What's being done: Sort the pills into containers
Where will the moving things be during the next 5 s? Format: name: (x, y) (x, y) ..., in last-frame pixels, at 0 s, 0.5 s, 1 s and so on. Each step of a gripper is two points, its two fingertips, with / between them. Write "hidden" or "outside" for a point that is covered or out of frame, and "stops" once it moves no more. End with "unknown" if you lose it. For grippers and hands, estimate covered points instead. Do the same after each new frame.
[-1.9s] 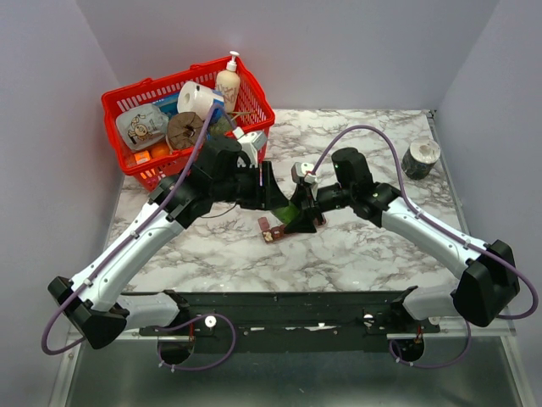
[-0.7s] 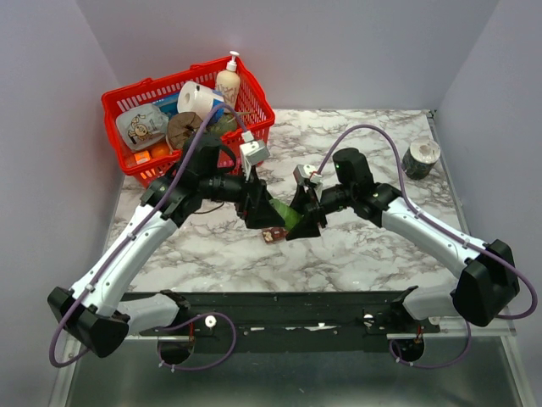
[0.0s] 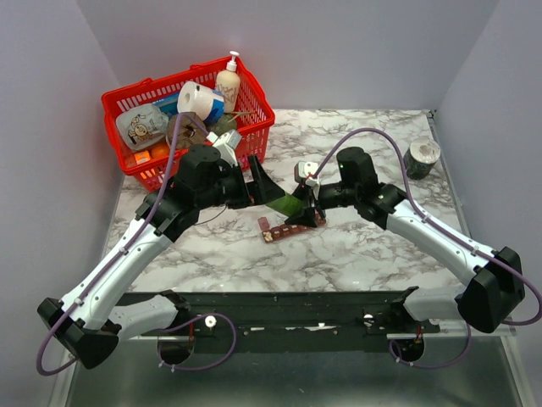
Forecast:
green pill bottle: (286, 203) (286, 206) (285, 209) (280, 214) (279, 212) (281, 211) (281, 211) (282, 212) (283, 216) (281, 216) (279, 214)
robot's left gripper: (260, 196)/(284, 192) (271, 196)/(283, 193) (273, 205)/(280, 210) (267, 195)/(278, 214) (248, 194)/(270, 190) (264, 208)/(288, 201) (266, 204)/(282, 200) (274, 204)/(283, 207) (279, 203)/(280, 221) (278, 200)/(280, 233) (247, 185)/(268, 190)
robot's right gripper: (285, 221)/(285, 203) (285, 219)/(285, 201) (285, 233)/(283, 217) (280, 236)/(275, 221) (281, 229)/(279, 212) (282, 228)/(280, 211) (282, 228)/(280, 211) (284, 231)/(282, 215) (282, 239)/(277, 224) (281, 237)/(275, 222) (280, 235)/(276, 219)

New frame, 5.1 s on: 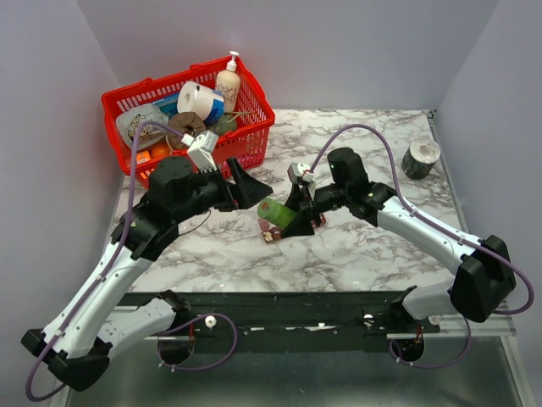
green pill bottle: (279, 214) (279, 214) (279, 215) (280, 220) (279, 221) (277, 221) (278, 220) (280, 219) (281, 219) (239, 231) (217, 230)
robot's left gripper: (250, 190)/(271, 189) (259, 203)/(282, 199) (266, 207)/(278, 206) (276, 209)/(283, 219) (277, 211)/(274, 231) (281, 210)/(271, 245) (267, 197)/(272, 235) (274, 198)/(282, 229) (275, 209)/(278, 224) (231, 219)/(243, 227) (205, 219)/(220, 223)
robot's right gripper: (280, 235)/(276, 219) (280, 234)/(276, 219) (280, 234)/(277, 219) (283, 240)/(280, 225) (280, 239)/(275, 223) (280, 239)/(276, 223) (281, 235)/(277, 218) (282, 238)/(277, 222) (282, 239)/(277, 222) (292, 219)/(294, 191) (295, 213)/(299, 186)

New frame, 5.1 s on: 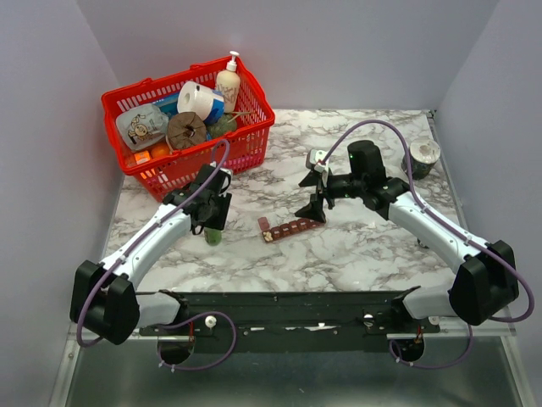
dark red weekly pill organizer: (293, 228) (293, 228) (293, 228) (293, 229) (295, 230) (301, 236) stops
robot's left gripper: (206, 220)/(220, 224) (197, 215)/(219, 219) (216, 197)/(243, 204) (235, 199)/(259, 199) (237, 201)/(260, 200) (249, 206)/(270, 206) (263, 214)/(273, 214) (270, 221)/(271, 221) (275, 226)/(275, 226) (275, 234)/(275, 234) (273, 235)/(273, 235)
robot's right gripper: (295, 213)/(299, 186) (296, 216)/(298, 187) (315, 243)/(304, 217) (311, 235)/(302, 215) (309, 230)/(304, 219) (317, 238)/(312, 227) stops

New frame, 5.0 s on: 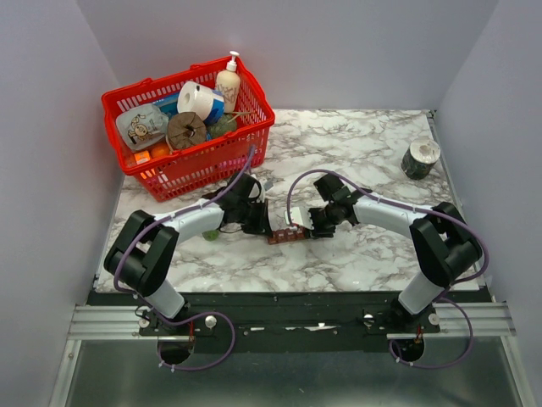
robot's left gripper: (273, 235)/(273, 235) (275, 224)/(275, 224) (275, 237)/(275, 237) (271, 227)/(271, 227) (272, 221)/(272, 221) (271, 241)/(272, 241) (274, 221)/(274, 221) (276, 233)/(276, 234) (271, 228)/(275, 228) (249, 194)/(271, 202) (220, 167)/(248, 177)
robot's right gripper: (314, 237)/(311, 225) (314, 237)/(311, 225) (313, 236)/(311, 224) (313, 236)/(310, 224) (313, 236)/(310, 224) (312, 235)/(310, 223) (312, 234)/(310, 222) (312, 234)/(310, 222) (312, 234)/(310, 222) (316, 239)/(312, 212) (334, 174)/(355, 153)

